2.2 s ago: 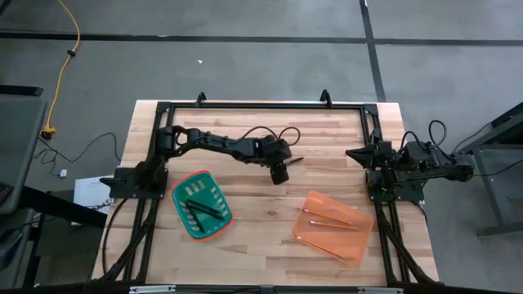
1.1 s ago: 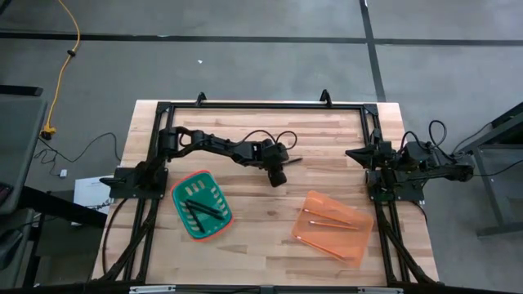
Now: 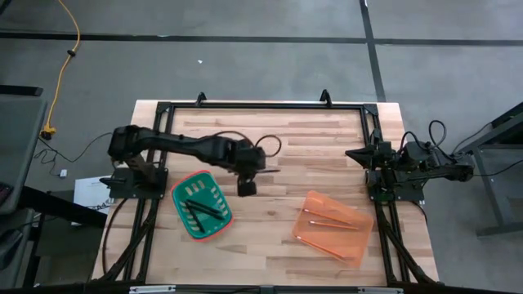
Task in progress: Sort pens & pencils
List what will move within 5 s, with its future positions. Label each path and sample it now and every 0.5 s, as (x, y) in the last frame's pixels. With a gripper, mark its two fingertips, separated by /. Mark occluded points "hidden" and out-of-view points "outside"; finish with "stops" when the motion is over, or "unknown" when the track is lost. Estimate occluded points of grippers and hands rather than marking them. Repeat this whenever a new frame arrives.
black pen: (261, 171) (248, 183) (235, 182) (219, 187) (204, 192) (202, 196) (204, 201) stops
robot's left gripper: (255, 171)/(255, 172) (242, 182)/(242, 183) (229, 182)/(229, 182) (209, 185)/(209, 185) (197, 188)/(197, 189) (195, 196)/(194, 197) (197, 196)/(195, 199) (200, 189)/(197, 197) (209, 177)/(208, 185) (219, 170)/(219, 171) (215, 158)/(215, 158)

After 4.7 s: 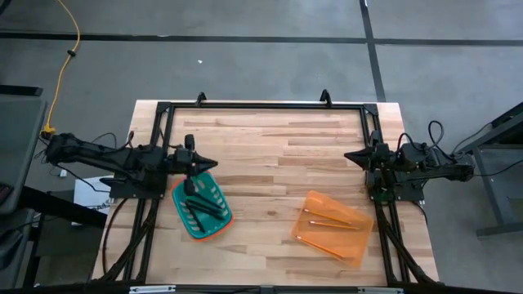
robot's left gripper: (218, 163)/(218, 163) (215, 161)/(215, 161) (212, 161)/(212, 161) (212, 161)/(212, 161) (212, 166)/(212, 166) (212, 166)/(212, 167) (210, 162)/(210, 162) (201, 147)/(201, 147) stops
robot's right gripper: (344, 155)/(344, 155) (344, 155)/(344, 155) (344, 155)/(344, 155) (331, 166)/(331, 166) stops

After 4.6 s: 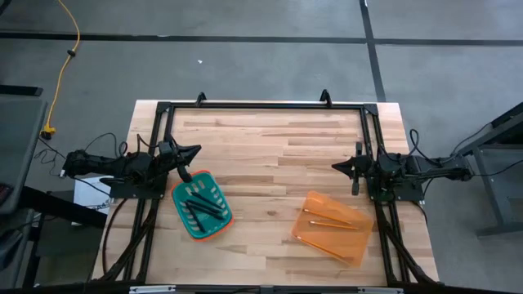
robot's right gripper: (331, 166)/(331, 166) (331, 166)/(331, 166) (331, 166)/(331, 166) (331, 166)/(331, 166) (341, 140)/(341, 140) (344, 134)/(344, 134) (355, 123)/(355, 123) (345, 144)/(345, 144) (345, 150)/(345, 150) (343, 170)/(343, 170) (336, 183)/(339, 180)

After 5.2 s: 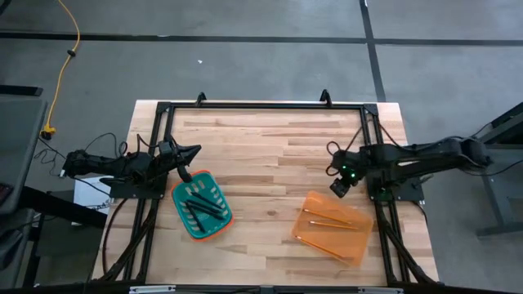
robot's right gripper: (333, 190)/(337, 186) (323, 199)/(326, 195) (314, 200)/(317, 196) (323, 190)/(327, 186) (318, 166)/(321, 161) (317, 148)/(320, 143) (311, 158)/(314, 153) (307, 167)/(310, 162) (307, 184)/(310, 179) (315, 167)/(316, 164) (319, 172)/(319, 171)

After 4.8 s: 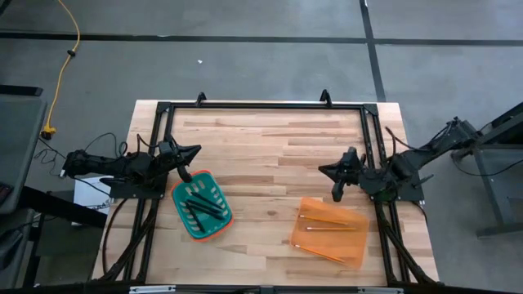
robot's right gripper: (318, 167)/(318, 167) (325, 171)/(325, 171) (333, 171)/(333, 171) (333, 171)/(333, 171) (333, 168)/(333, 168) (333, 168)/(333, 168) (333, 165)/(333, 165) (333, 170)/(333, 170) stops

